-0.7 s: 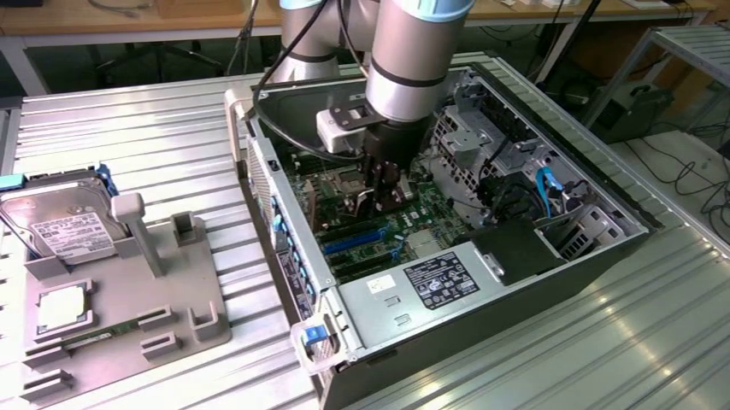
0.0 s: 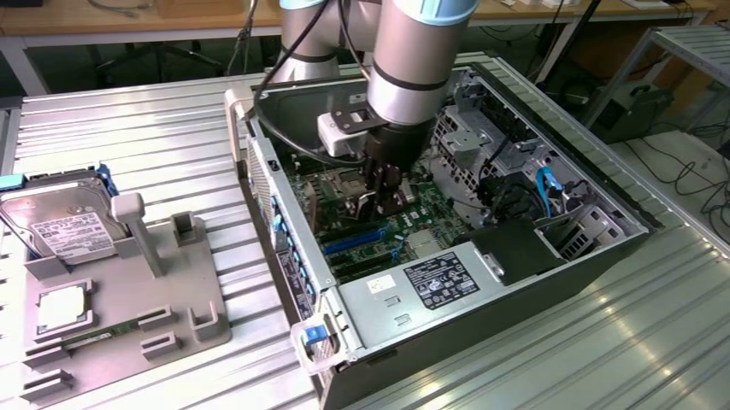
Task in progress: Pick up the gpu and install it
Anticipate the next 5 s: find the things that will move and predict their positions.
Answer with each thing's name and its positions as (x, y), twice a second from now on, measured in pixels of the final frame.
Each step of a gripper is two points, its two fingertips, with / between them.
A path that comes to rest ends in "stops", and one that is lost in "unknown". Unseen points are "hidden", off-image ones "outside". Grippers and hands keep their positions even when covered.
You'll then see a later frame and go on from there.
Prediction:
small black graphics card: (386, 203) (386, 205) (386, 207) (385, 209) (381, 211) (378, 213) (377, 216) (375, 219) (375, 221) stops
gripper: (372, 206)/(378, 215) (372, 208)/(378, 217) (373, 210)/(379, 220) (372, 212)/(378, 222) (370, 214)/(375, 224) (366, 216)/(372, 226) (364, 218)/(370, 228) (362, 222)/(368, 232) (361, 223)/(367, 233) stops

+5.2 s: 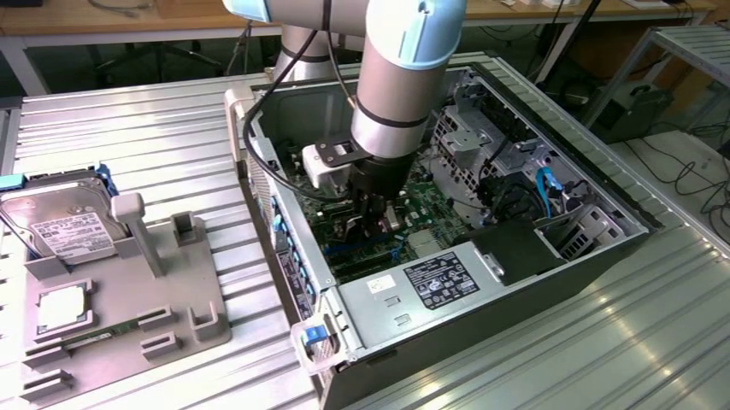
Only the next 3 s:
gripper: (359, 229)/(364, 239) (359, 231)/(364, 241) (358, 232)/(364, 242) (359, 225)/(366, 239) (362, 208)/(371, 223) (364, 206)/(371, 218) (367, 212)/(368, 212)

